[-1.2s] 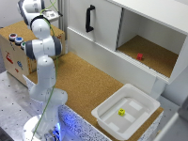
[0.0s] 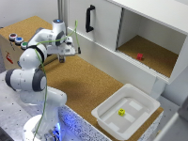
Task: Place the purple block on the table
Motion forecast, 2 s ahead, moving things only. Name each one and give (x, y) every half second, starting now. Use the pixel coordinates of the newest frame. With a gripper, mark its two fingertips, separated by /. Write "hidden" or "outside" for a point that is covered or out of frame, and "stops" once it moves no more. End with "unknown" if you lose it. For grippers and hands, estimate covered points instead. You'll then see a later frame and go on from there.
gripper: (64, 57)/(61, 55) (67, 68)/(65, 65) (68, 72)/(67, 69) (71, 75)/(71, 72) (73, 76)/(73, 73)

